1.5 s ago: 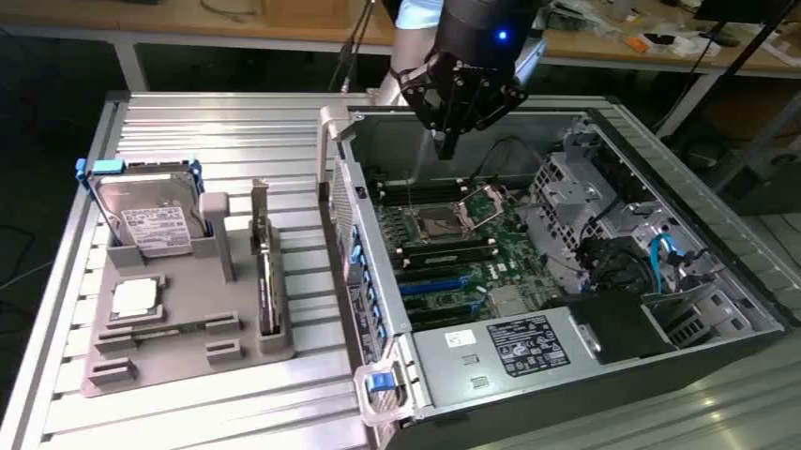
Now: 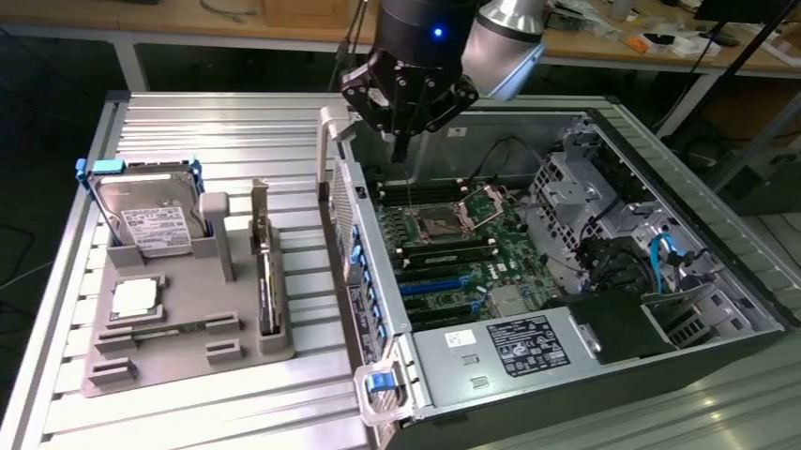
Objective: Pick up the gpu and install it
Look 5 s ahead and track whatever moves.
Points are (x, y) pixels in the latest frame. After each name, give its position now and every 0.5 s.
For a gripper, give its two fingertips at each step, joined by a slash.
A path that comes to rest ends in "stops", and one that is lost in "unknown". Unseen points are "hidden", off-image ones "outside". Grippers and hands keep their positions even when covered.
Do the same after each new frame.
gripper: (395, 156)/(395, 156) (381, 157)/(380, 157) (366, 158)/(366, 158) (346, 160)/(345, 160) (328, 161)/(328, 161) (311, 162)/(310, 162) (293, 163)/(293, 163) (276, 165)/(275, 165) (257, 166)/(256, 166) (248, 167)/(247, 167) (248, 167)/(247, 167)

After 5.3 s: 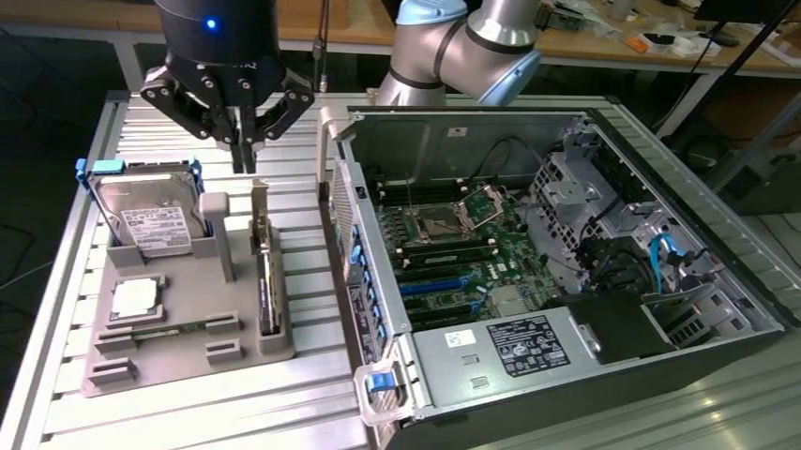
gripper: (248, 167)/(247, 167) (259, 167)/(236, 167) (268, 166)/(225, 166) (270, 180)/(227, 181) (271, 195)/(229, 197) (273, 213)/(230, 215) (280, 221)/(239, 223) (283, 227)/(242, 229) (284, 234)/(244, 236) (285, 242)/(246, 245) (284, 247)/(246, 251)

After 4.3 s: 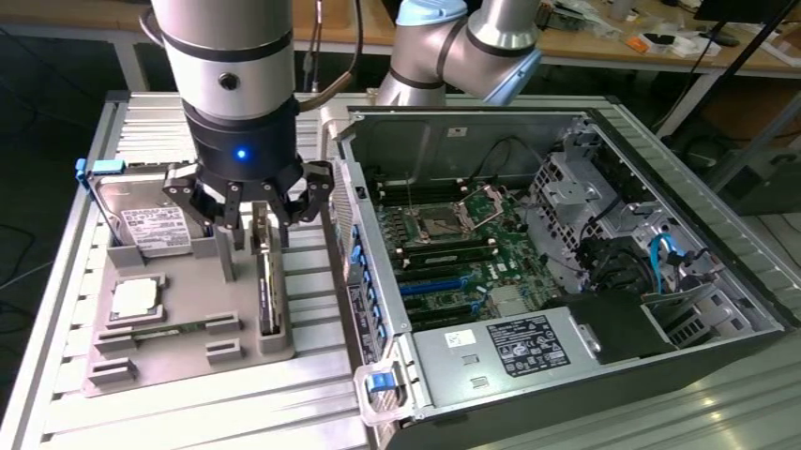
gripper: (285, 240)/(245, 242) (285, 245)/(246, 249) (284, 249)/(246, 255) (284, 254)/(247, 260) (285, 259)/(248, 265) (285, 265)/(249, 272) (285, 270)/(250, 278) (286, 275)/(251, 283) stops

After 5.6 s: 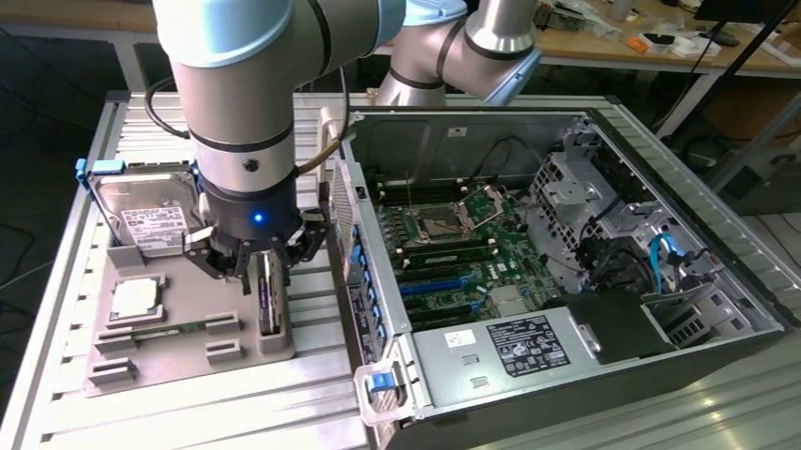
graphics card with metal bracket: (267, 275) (267, 275) (267, 275) (267, 275) (267, 275) (267, 275) (267, 273) (267, 272) (266, 268) (266, 264) (265, 259)
gripper: (286, 280)/(251, 287) (286, 280)/(252, 287) (286, 279)/(252, 287) (283, 280)/(255, 286) (277, 280)/(261, 284) (277, 280)/(261, 284) (277, 279)/(261, 282) (277, 277)/(261, 280) (277, 273)/(260, 276) (276, 268)/(259, 271) (275, 261)/(258, 264)

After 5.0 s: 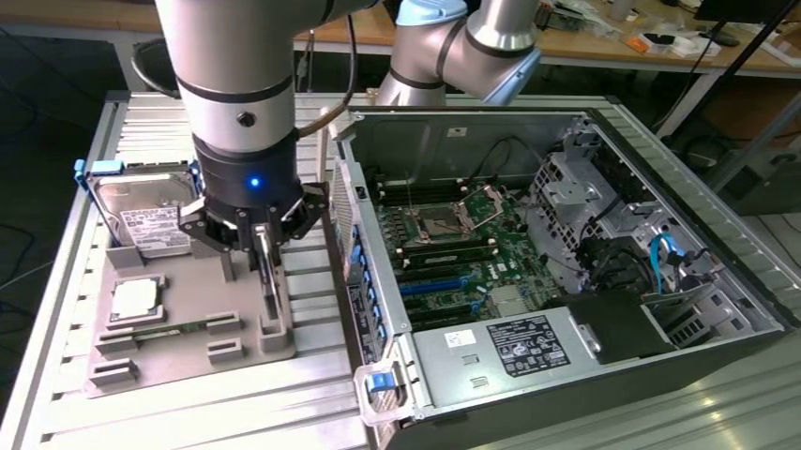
graphics card with metal bracket: (265, 259) (264, 256) (264, 255) (264, 255) (264, 254) (264, 251) (264, 246) (263, 240) (262, 229) (261, 217) (259, 204)
gripper: (275, 261)/(258, 264) (275, 254)/(257, 258) (275, 254)/(257, 258) (274, 254)/(257, 258) (274, 254)/(258, 257) (274, 251)/(257, 254) (273, 245)/(256, 248) (272, 237)/(255, 241) (271, 227)/(253, 231) (270, 212)/(251, 215) (268, 197)/(249, 200)

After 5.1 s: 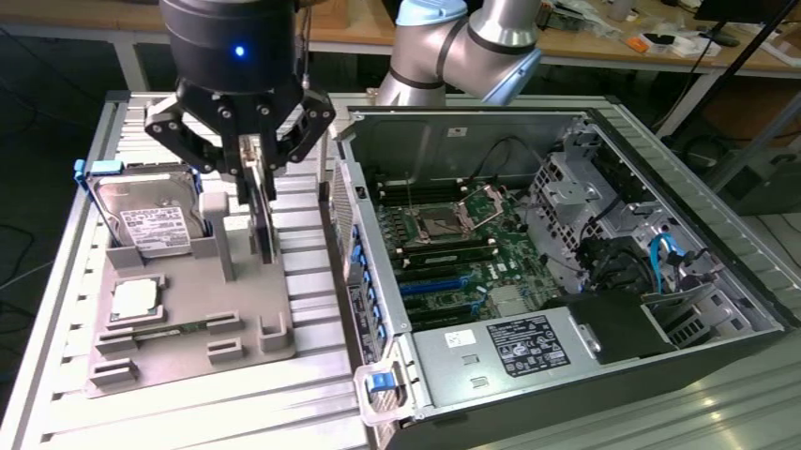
graphics card with metal bracket: (259, 201) (257, 186) (255, 171) (254, 157) (253, 142) (258, 140) (268, 139) (277, 139) (283, 138) (290, 137) (297, 136)
gripper: (268, 194)/(248, 197) (266, 178)/(246, 181) (265, 162)/(243, 165) (263, 147)/(241, 149) (262, 132)/(239, 134) (267, 130)/(244, 132) (278, 130)/(256, 131) (285, 129)/(262, 130) (285, 128)/(262, 129) (291, 128)/(268, 129) (308, 128)/(287, 129)

